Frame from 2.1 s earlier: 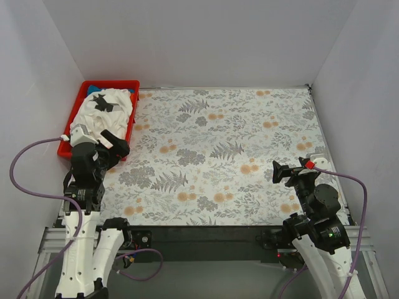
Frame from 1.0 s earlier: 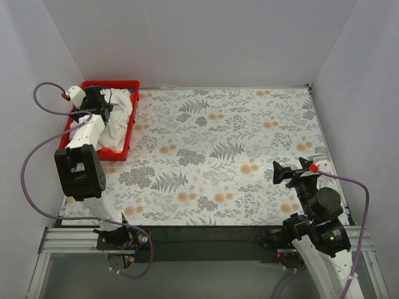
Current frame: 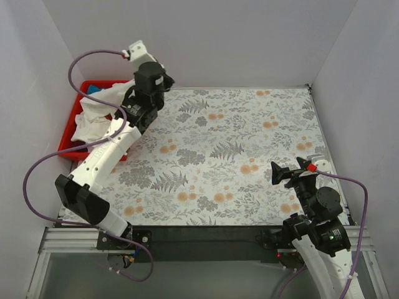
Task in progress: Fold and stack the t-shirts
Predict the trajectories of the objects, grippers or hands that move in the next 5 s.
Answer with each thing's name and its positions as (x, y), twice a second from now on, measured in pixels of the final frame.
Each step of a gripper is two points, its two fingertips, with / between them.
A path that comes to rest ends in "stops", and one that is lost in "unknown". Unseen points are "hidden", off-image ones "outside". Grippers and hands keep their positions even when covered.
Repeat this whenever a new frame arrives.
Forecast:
white t-shirt with black print: (118, 100) (224, 140) (224, 140) (224, 140) (224, 140) (224, 140) (223, 142) (218, 145) (217, 145) (227, 143) (218, 145)
robot's left gripper: (160, 71)/(163, 70) (247, 111)/(266, 114) (162, 131)/(178, 126) (153, 146)/(168, 142) (151, 144)/(161, 139) (156, 146)/(161, 142) (154, 151)/(155, 150) (142, 148)/(144, 147) (142, 149)/(144, 148) (138, 148)/(139, 147) (137, 148)/(139, 147)
robot's right gripper: (273, 161)/(296, 157) (271, 160)/(294, 155) (259, 158)/(280, 152) (255, 156)/(275, 152) (253, 157)/(273, 154) (253, 158)/(272, 154) (255, 159)/(274, 158) (272, 164)/(286, 168) (270, 170)/(283, 174) (306, 139)/(306, 139) (275, 143)/(287, 146)

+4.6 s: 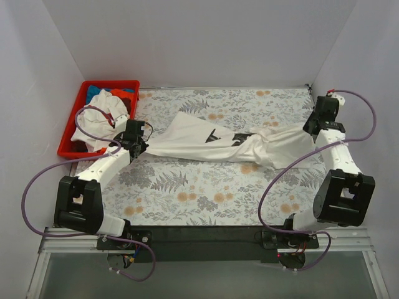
white t-shirt with black print: (231, 142) (216, 145) (211, 146) (210, 146) (213, 147) (216, 147) (216, 144) (217, 141) stops
robot's left gripper: (138, 148)/(139, 147) (137, 148)/(139, 147) (137, 148)/(139, 147) (137, 148)/(139, 147) (130, 145)/(132, 144) (130, 145)/(131, 144) (131, 146)/(132, 145) (137, 149)/(138, 148) stops
robot's right gripper: (311, 129)/(312, 129) (266, 152)/(278, 154) (253, 176)/(264, 177) (255, 174)/(255, 174) (277, 139)/(284, 140) (270, 157)/(279, 159) (269, 145)/(276, 148) (269, 127)/(282, 132) (260, 166)/(274, 168) (259, 169)/(269, 170) (259, 166)/(268, 168)

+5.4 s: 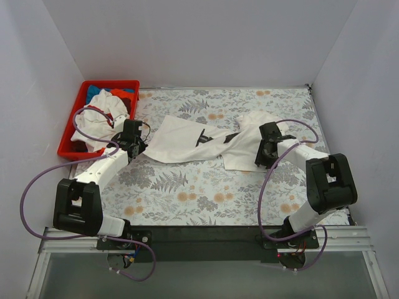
white t-shirt with black print: (217, 141) (217, 141) (217, 141) (219, 142) (221, 115) (225, 110) (222, 148) (219, 165) (214, 159) (213, 154) (213, 152)
robot's left gripper: (138, 148)/(139, 147) (138, 148)/(139, 147) (137, 147)/(139, 146) (136, 147)/(138, 146) (134, 90)/(135, 89) (86, 70)/(88, 69) (107, 68)/(108, 67) (152, 117)/(154, 116) (150, 109)/(152, 108) (152, 100)/(153, 99) (155, 89)/(156, 89)
robot's right gripper: (259, 165)/(267, 167) (261, 165)/(270, 167) (263, 165)/(266, 166) (268, 164)/(268, 164) (316, 94)/(316, 94) (384, 85)/(384, 85) (372, 73)/(372, 73) (296, 107)/(296, 107) (284, 107)/(284, 107) (293, 105)/(293, 105) (294, 110)/(294, 110)

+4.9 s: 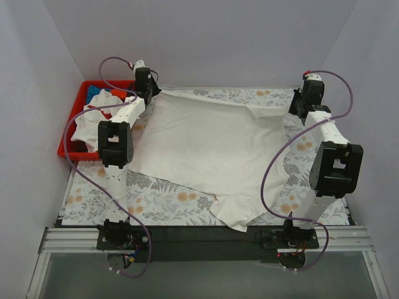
white t-shirt with black print: (213, 151) (211, 156) (211, 159) stops
robot's left gripper: (155, 89)/(156, 88) (155, 98)/(157, 97) (154, 104)/(155, 103) (154, 111)/(155, 111) (153, 111)/(154, 110) (151, 115)/(153, 114) (150, 120)/(152, 119) (149, 118)/(151, 117) (145, 120)/(150, 117) (144, 115)/(153, 110) (151, 114)/(158, 111)
robot's right gripper: (295, 108)/(295, 108) (290, 123)/(290, 123) (288, 134)/(288, 134) (283, 152)/(283, 152) (286, 151)/(286, 151) (286, 151)/(286, 151) (281, 160)/(281, 160) (282, 158)/(282, 158) (277, 162)/(284, 166) (281, 146)/(286, 150) (285, 137)/(292, 143)

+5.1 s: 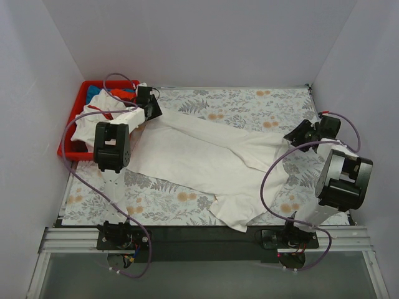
robot's left gripper: (152, 116)/(159, 113) (153, 118)/(160, 115) (152, 118)/(159, 115) (152, 118)/(159, 115) (152, 118)/(160, 114) (156, 124)/(168, 118) (147, 146)/(162, 141) (143, 155)/(158, 150) stops
robot's right gripper: (285, 136)/(291, 142) (281, 132)/(284, 137) (284, 137)/(284, 137) (285, 149)/(285, 149) (287, 149)/(287, 150) (290, 139)/(295, 143) (251, 154)/(256, 154) (246, 165)/(250, 164) (249, 165)/(249, 165) (246, 157)/(246, 157) (238, 158)/(238, 158)

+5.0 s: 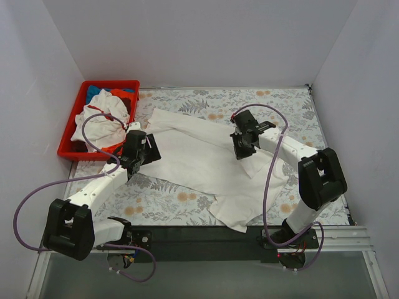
robot's left gripper: (144, 157)/(158, 153) (145, 158)/(159, 153) (145, 158)/(159, 154) (144, 158)/(159, 154) (144, 158)/(159, 154) (144, 159)/(158, 154) (144, 159)/(158, 154) (144, 158)/(158, 154) (136, 136)/(147, 127) (134, 132)/(143, 123) (141, 133)/(151, 125)
robot's right gripper: (238, 158)/(238, 158) (231, 157)/(231, 157) (222, 155)/(226, 154) (218, 158)/(225, 152) (229, 153)/(233, 148) (248, 151)/(249, 150) (247, 154)/(251, 153) (234, 154)/(238, 151) (245, 151)/(249, 148) (243, 151)/(253, 147) (235, 154)/(245, 149)

